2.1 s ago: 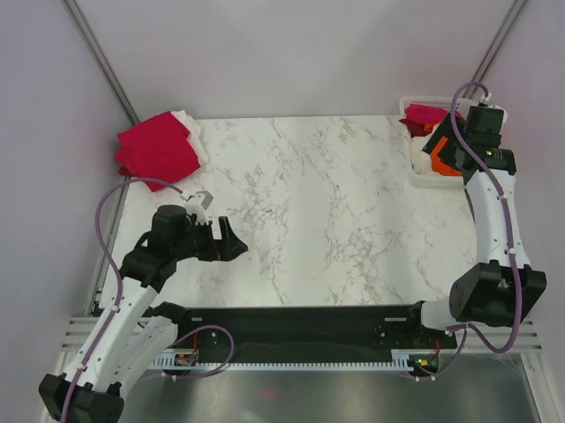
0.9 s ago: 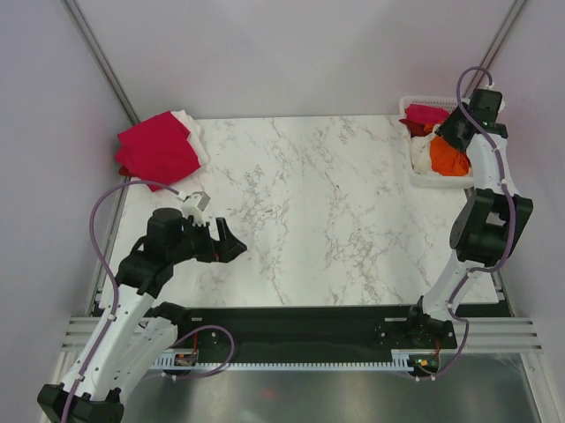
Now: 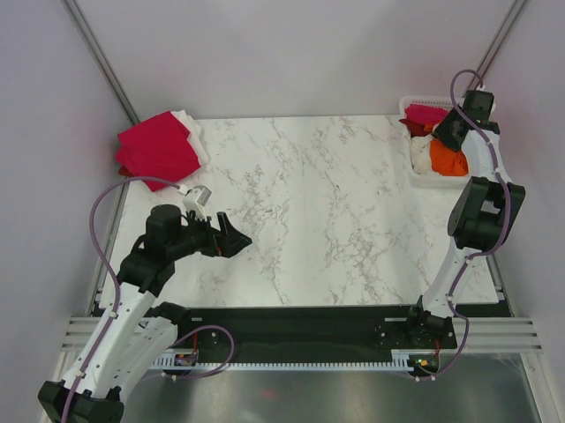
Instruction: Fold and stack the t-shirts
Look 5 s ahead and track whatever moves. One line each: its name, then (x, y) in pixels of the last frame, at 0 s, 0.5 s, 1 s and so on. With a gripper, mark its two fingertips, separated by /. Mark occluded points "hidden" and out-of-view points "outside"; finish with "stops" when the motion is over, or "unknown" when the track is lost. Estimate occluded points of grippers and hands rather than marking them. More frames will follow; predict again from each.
orange t-shirt: (448, 152) (448, 152) (448, 152) (453, 151) (451, 151) (449, 152) (449, 141) (446, 89) (422, 121) (374, 202) (376, 200)
crumpled magenta t-shirt: (439, 117) (439, 117) (439, 117) (439, 117) (439, 117) (439, 117) (443, 119) (460, 125) (458, 120) (453, 113) (453, 113)
robot's right gripper: (435, 136)/(445, 144) (434, 140)/(440, 144) (440, 141)/(440, 141) (457, 127)/(459, 128) (437, 129)/(449, 137) (438, 140)/(442, 143) (442, 142)/(442, 142) (457, 23)/(457, 23) (413, 59)/(435, 72) (381, 165)/(408, 176) (358, 218)/(386, 223)

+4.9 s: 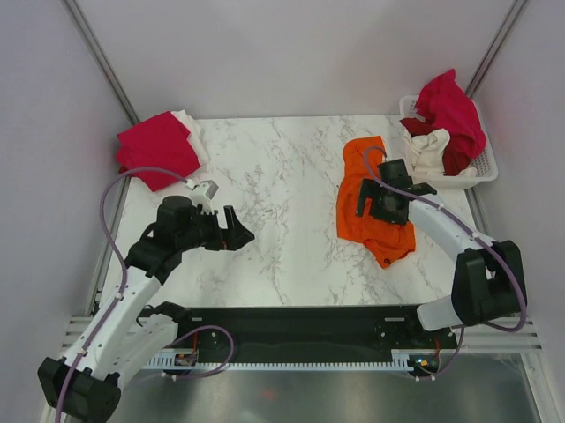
orange t-shirt: (374, 202) (392, 187) (416, 180) (418, 190) (420, 200) (421, 209) (421, 209) (421, 209) (422, 209) (382, 206) (310, 206)
robot's left gripper: (229, 233)/(253, 235) (221, 231)/(246, 232) (221, 229)/(247, 230) (250, 227)/(277, 231) (336, 214)/(354, 215) (358, 223)/(375, 222) (363, 220)/(378, 217) (347, 211)/(365, 211) (368, 218)/(370, 218) (334, 186)/(334, 186) (248, 213)/(248, 213)
robot's right gripper: (358, 214)/(386, 220) (366, 227)/(366, 227) (456, 167)/(487, 189) (396, 215)/(424, 230) (387, 215)/(413, 229) (386, 216)/(412, 229) (385, 217)/(411, 229) (384, 217)/(411, 229) (384, 217)/(411, 229) (384, 215)/(411, 227) (377, 216)/(402, 227)

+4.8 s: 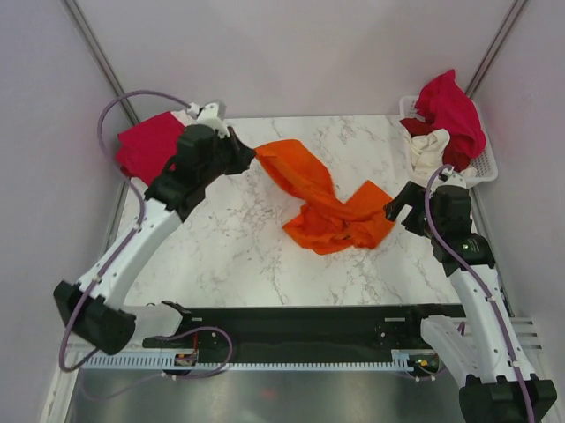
orange t-shirt: (327, 202) (291, 211) (290, 212) (290, 213) (292, 213) (295, 202) (293, 186) (315, 234) (309, 241) (303, 240) (303, 240)
robot's left gripper: (257, 154)/(257, 154) (240, 237)/(240, 237) (233, 233)/(233, 233) (233, 233)/(233, 233) (232, 233)/(232, 233) (204, 164)/(204, 164) (82, 172)/(82, 172) (145, 138)/(145, 138) (198, 171)/(223, 170) (210, 168)/(235, 164) (234, 197)/(254, 192)
robot's right gripper: (385, 206)/(412, 218) (353, 226)/(378, 234) (331, 163)/(356, 166) (319, 175)/(341, 173) (330, 176)/(330, 176) (350, 108)/(350, 108) outside (444, 52)/(444, 52) (342, 123)/(369, 125) (343, 135)/(372, 139) (327, 184)/(352, 187)

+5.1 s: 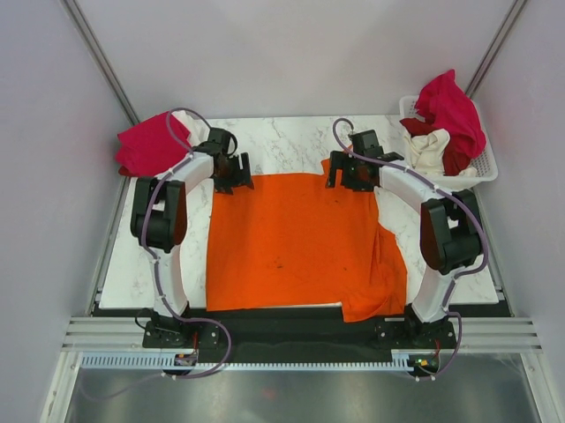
orange t-shirt: (303, 240) (291, 234) (277, 231) (277, 231) (279, 231) (282, 224) (282, 224) (282, 224) (282, 224) (304, 221) (311, 223)
robot's left gripper: (234, 192)/(253, 188) (211, 188)/(232, 186) (195, 188)/(217, 186) (203, 183)/(226, 182) (206, 198)/(229, 197) (211, 198)/(234, 198) (217, 200)/(240, 201) (213, 209)/(237, 210) (211, 224)/(233, 225) (213, 228)/(234, 229) (220, 234)/(242, 235)
robot's right gripper: (328, 186)/(353, 189) (346, 177)/(371, 183) (345, 174)/(370, 181) (328, 153)/(347, 160) (324, 148)/(324, 148) (303, 111)/(330, 110) (357, 166)/(383, 171) (356, 205)/(377, 210) (364, 214)/(375, 216) (396, 205)/(396, 205) (383, 235)/(410, 248)

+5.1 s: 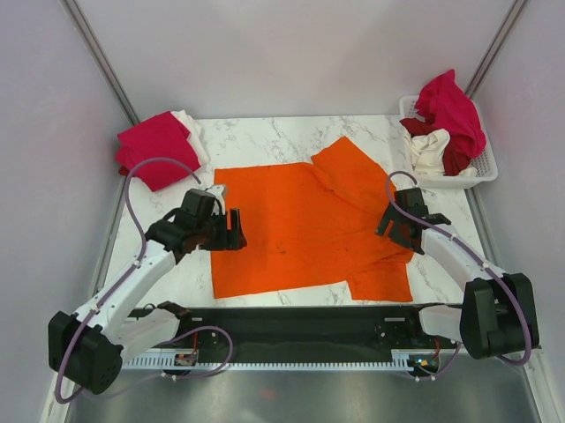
orange t-shirt: (312, 224) (312, 224) (313, 222) (308, 196) stops
robot's left gripper: (224, 242)/(245, 242) (231, 235)/(252, 232) (233, 203)/(250, 198) (235, 165)/(251, 161) (219, 165)/(243, 159) (193, 235)/(218, 223) (202, 267)/(221, 256) (213, 259)/(222, 251) (209, 258)/(221, 249) (215, 251)/(217, 250) (215, 252)/(215, 252)
robot's right gripper: (383, 234)/(410, 246) (366, 193)/(390, 202) (346, 163)/(368, 170) (346, 136)/(367, 144) (341, 135)/(364, 143) (364, 180)/(391, 189) (363, 208)/(389, 216) (362, 212)/(388, 220) (361, 217)/(388, 224) (371, 226)/(398, 236) (376, 238)/(400, 255)

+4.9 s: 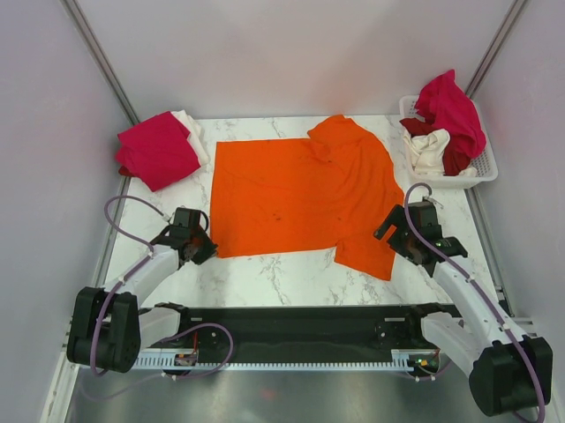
robot's left gripper: (215, 252)/(215, 252) (215, 252)/(215, 252) (215, 252)/(215, 252) (216, 247)/(216, 247) (215, 252)/(215, 252) (212, 236)/(212, 236) (211, 214)/(211, 214) (214, 213)/(214, 213) (216, 207)/(216, 207) (201, 202)/(224, 191) (200, 245)/(222, 232)
robot's right gripper: (375, 233)/(399, 250) (378, 258)/(398, 277) (381, 273)/(384, 275) (389, 247)/(389, 247) (397, 258)/(397, 258) (384, 235)/(384, 235) (370, 190)/(370, 190) (389, 175)/(389, 175) (381, 174)/(381, 174) (371, 164)/(398, 169) (381, 201)/(408, 212)

